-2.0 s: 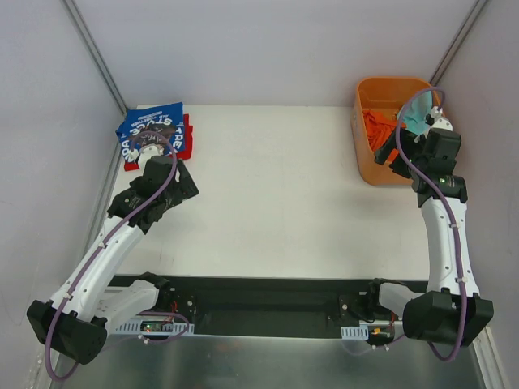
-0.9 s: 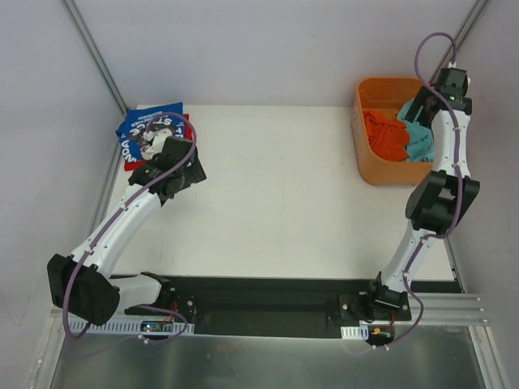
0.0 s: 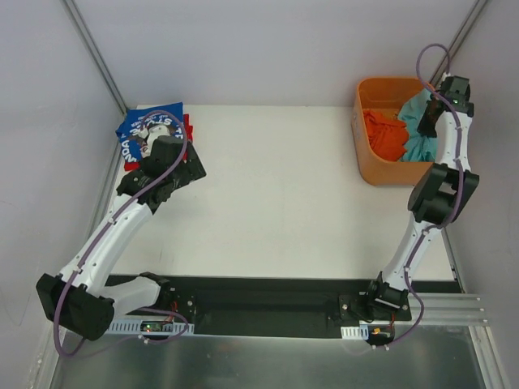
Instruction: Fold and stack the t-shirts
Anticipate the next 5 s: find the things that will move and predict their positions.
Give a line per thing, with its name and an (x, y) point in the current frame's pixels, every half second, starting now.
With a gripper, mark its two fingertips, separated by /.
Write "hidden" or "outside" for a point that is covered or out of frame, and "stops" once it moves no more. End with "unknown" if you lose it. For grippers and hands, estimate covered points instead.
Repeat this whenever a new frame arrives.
teal t-shirt: (420, 126) (347, 84) (284, 196) (266, 220) (266, 220) (266, 220) (286, 209) (304, 205) (295, 220) (269, 232) (269, 232)
robot's left gripper: (169, 180)/(198, 168) (171, 193)/(200, 182) (171, 206)/(198, 196) (183, 235)/(209, 223) (241, 269)/(265, 272) (247, 272)/(265, 274) (251, 251)/(252, 251) (188, 178)/(189, 178) (181, 168)/(182, 168) (206, 186)/(226, 181) (178, 190)/(206, 178)
robot's right gripper: (425, 134)/(425, 134) (384, 52)/(384, 52) (287, 126)/(305, 126) (321, 192)/(349, 196) (326, 218)/(350, 224) (307, 218)/(322, 223) (322, 217)/(323, 217) (364, 183)/(366, 183) (380, 186)/(383, 185) (335, 148)/(340, 148) (307, 197)/(334, 194)

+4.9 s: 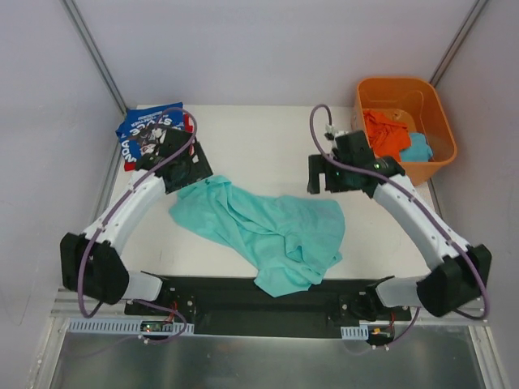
teal t-shirt: (269, 232) (269, 232) (272, 195) (272, 194) (272, 194) (272, 193) (273, 192) (276, 186) (264, 200) (274, 172) (281, 128)
robot's left gripper: (180, 186)/(208, 174) (168, 216)/(194, 203) (173, 206)/(195, 193) (189, 212)/(200, 205) (195, 212)/(197, 211) (196, 204)/(197, 204) (198, 203)/(198, 202) (190, 182)/(191, 181) (140, 160)/(141, 160) (163, 92)/(164, 92) (141, 79)/(143, 79)
robot's right gripper: (308, 189)/(336, 186) (291, 250)/(317, 248) (304, 180)/(328, 181) (317, 195)/(344, 195) (323, 202)/(351, 202) (328, 216)/(356, 217) (326, 233)/(345, 235) (340, 205)/(340, 205) (412, 159)/(412, 159) (383, 84)/(383, 84) (402, 78)/(402, 78)

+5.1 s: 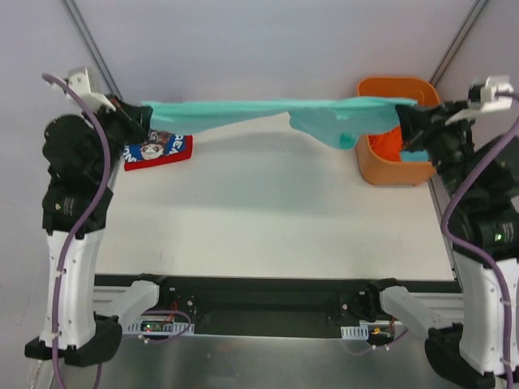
teal t-shirt: (282, 117) (281, 188) (283, 217) stops
robot's left gripper: (148, 105)/(149, 105) (197, 231)/(197, 231) (199, 240)/(199, 239) (190, 242)/(198, 235) (184, 227)/(206, 211) (199, 234)/(223, 221) (197, 229)/(220, 216) (183, 215)/(208, 199) (184, 183)/(203, 173) (191, 188)/(204, 181) (190, 187)/(202, 181)
robot's right gripper: (399, 102)/(400, 102) (360, 232)/(360, 232) (362, 253)/(362, 253) (353, 237)/(356, 238) (335, 223)/(362, 231) (324, 242)/(349, 251) (316, 212)/(339, 222) (317, 177)/(342, 185) (309, 144)/(333, 145) (314, 154)/(337, 156) (314, 155)/(335, 156)

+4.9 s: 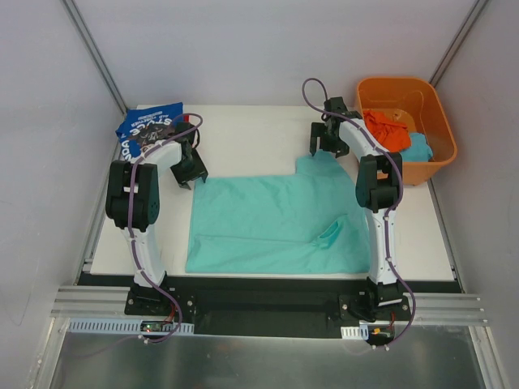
teal t-shirt: (283, 221) (281, 219) (281, 215) (280, 220) (279, 229) (278, 234) stops
robot's left gripper: (190, 187)/(203, 181) (197, 179)/(198, 179) (196, 175)/(197, 175) (199, 195)/(199, 195) (190, 216)/(191, 216) (183, 230)/(194, 225) (182, 222)/(204, 208) (199, 227)/(222, 215) (197, 232)/(221, 219) (212, 217)/(237, 206) (210, 233)/(236, 223)
robot's right gripper: (314, 155)/(336, 156) (317, 154)/(325, 155) (317, 151)/(317, 151) (319, 169)/(319, 169) (341, 200)/(341, 200) (341, 232)/(346, 233) (326, 222)/(353, 226) (304, 226)/(327, 231) (305, 263)/(330, 265) (316, 239)/(342, 244) (316, 258)/(341, 263)

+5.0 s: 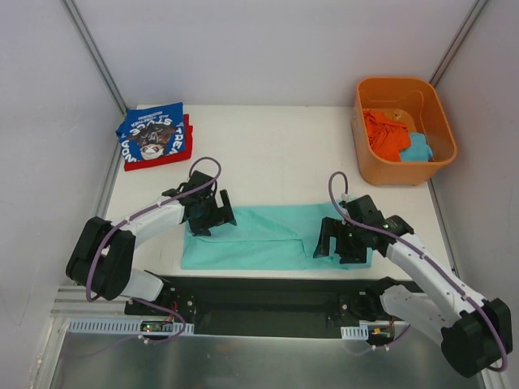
teal t-shirt: (278, 237) (278, 237) (277, 237) (261, 199) (265, 199) (266, 196) (266, 196) (266, 196) (265, 193) (263, 180) (263, 171)
robot's left gripper: (211, 232)/(236, 223) (210, 233)/(235, 223) (210, 234)/(235, 225) (228, 231)/(252, 220) (269, 242)/(294, 235) (277, 231)/(303, 231) (229, 268)/(255, 265) (241, 272)/(243, 272) (243, 268)/(244, 268) (242, 213)/(243, 212) (237, 182)/(238, 182)
robot's right gripper: (315, 256)/(340, 261) (321, 265)/(347, 271) (312, 234)/(337, 244) (281, 150)/(298, 163) (250, 132)/(265, 144) (278, 117)/(298, 127) (302, 225)/(326, 228) (295, 264)/(319, 264) (300, 264)/(300, 264) (294, 207)/(295, 207) (292, 176)/(292, 176)

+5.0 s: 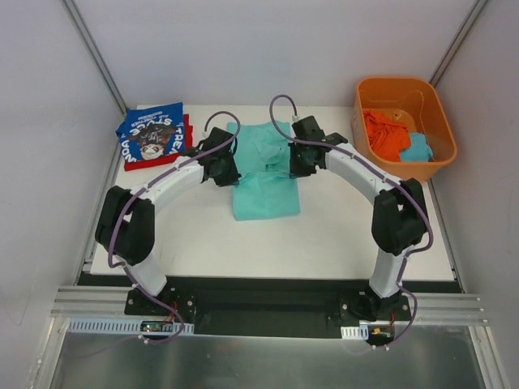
teal t-shirt: (263, 171) (263, 170) (263, 170) (262, 170) (261, 185) (266, 198) (269, 196) (270, 188) (269, 182) stops
robot's left gripper: (237, 182)/(238, 182) (225, 180)/(249, 174) (221, 223)/(243, 217) (237, 218)/(243, 216) (237, 228)/(238, 228) (241, 229)/(242, 229) (236, 189)/(237, 189) (237, 167)/(238, 167) (228, 156)/(249, 144) (224, 174)/(246, 164) (245, 149)/(263, 138)
robot's right gripper: (292, 176)/(292, 176) (277, 173)/(301, 174) (286, 212)/(309, 215) (291, 212)/(299, 214) (298, 221)/(298, 221) (307, 230)/(308, 230) (304, 179)/(304, 179) (298, 159)/(299, 159) (285, 140)/(305, 149) (275, 145)/(293, 151) (266, 142)/(283, 150)

